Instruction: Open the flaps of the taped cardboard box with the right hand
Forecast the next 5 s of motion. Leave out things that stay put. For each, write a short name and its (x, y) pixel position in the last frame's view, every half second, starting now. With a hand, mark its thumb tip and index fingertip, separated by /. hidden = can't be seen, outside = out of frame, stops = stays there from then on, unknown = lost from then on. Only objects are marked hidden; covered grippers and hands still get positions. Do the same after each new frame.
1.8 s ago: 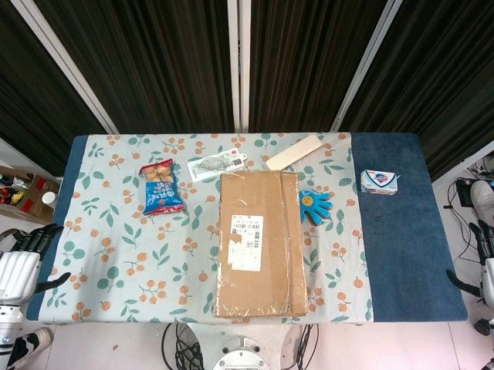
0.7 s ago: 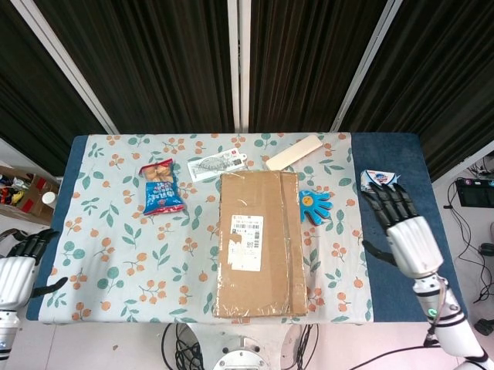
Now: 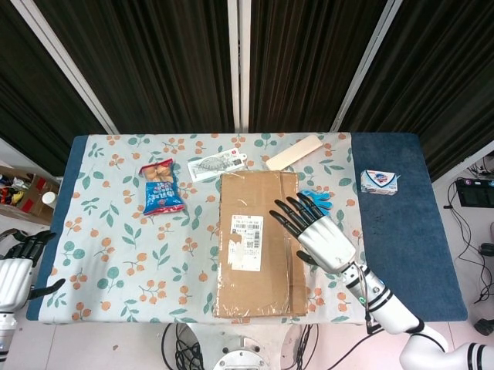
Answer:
taped cardboard box: (260, 245) (259, 244) (259, 243) (240, 242) (247, 244) (256, 245) (256, 245) (256, 245) (256, 245) (262, 245) (262, 245)
left robot hand: (65, 280)/(56, 234) (64, 280)/(54, 234) (61, 279)/(53, 233) (57, 280)/(49, 234) (57, 283)/(49, 237) (59, 286)/(51, 239) (58, 286)/(51, 240) (56, 288)/(48, 241) (55, 288)/(46, 243) (57, 287)/(49, 241) (60, 286)/(52, 240)
right robot hand: (297, 252)/(269, 211) (282, 254)/(248, 212) (250, 254)/(210, 212) (210, 245)/(173, 207) (223, 256)/(195, 234) (244, 273)/(222, 263) (249, 284)/(227, 275) (244, 285)/(222, 278) (241, 288)/(220, 283) (245, 288)/(228, 281) (260, 285)/(243, 276)

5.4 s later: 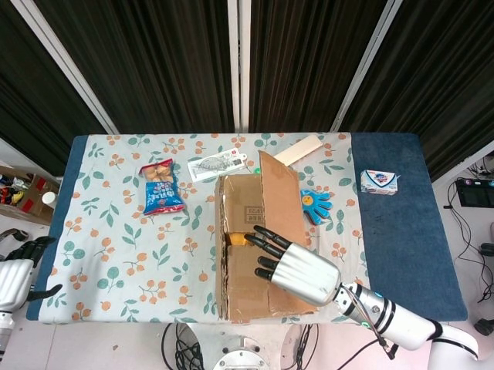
taped cardboard box: (262, 244) (268, 243) (274, 244) (272, 246) (271, 246) (271, 246) (271, 246) (270, 242) (269, 234) (270, 234) (270, 244)
left robot hand: (62, 285)/(56, 239) (68, 285)/(64, 238) (74, 283)/(71, 236) (76, 282)/(74, 235) (69, 285)/(64, 238) (65, 285)/(60, 238) (61, 284)/(54, 238) (55, 284)/(47, 237) (50, 285)/(41, 238) (53, 286)/(44, 239) (59, 285)/(51, 238)
right robot hand: (272, 284)/(255, 271) (313, 284)/(292, 271) (363, 280)/(335, 259) (366, 256)/(338, 223) (294, 246)/(268, 205) (268, 239)/(242, 196) (269, 225)/(244, 177) (270, 188)/(248, 139) (263, 146)/(246, 99) (265, 173)/(244, 134) (294, 241)/(266, 221)

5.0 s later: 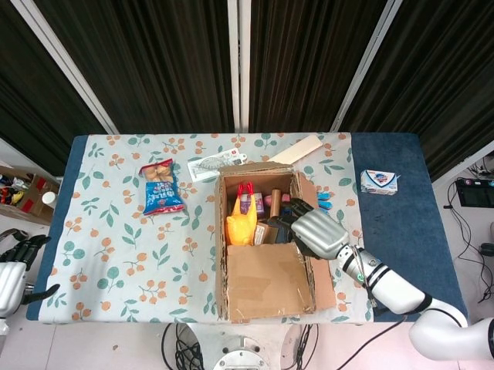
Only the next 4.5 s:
taped cardboard box: (270, 244) (270, 244) (270, 244) (271, 246) (271, 247) (271, 247) (271, 255) (272, 262) stops
left robot hand: (59, 285)/(51, 238) (56, 288)/(46, 242) (55, 289)/(46, 242) (58, 289)/(49, 242) (63, 288)/(56, 241) (67, 287)/(61, 239) (69, 287)/(65, 238) stops
right robot hand: (294, 241)/(266, 221) (293, 254)/(265, 232) (288, 256)/(260, 236) (288, 258)/(257, 235) (294, 263)/(257, 239) (306, 286)/(257, 263) (315, 313)/(262, 296) (324, 326)/(271, 311) (335, 332)/(280, 317) (377, 261)/(348, 228)

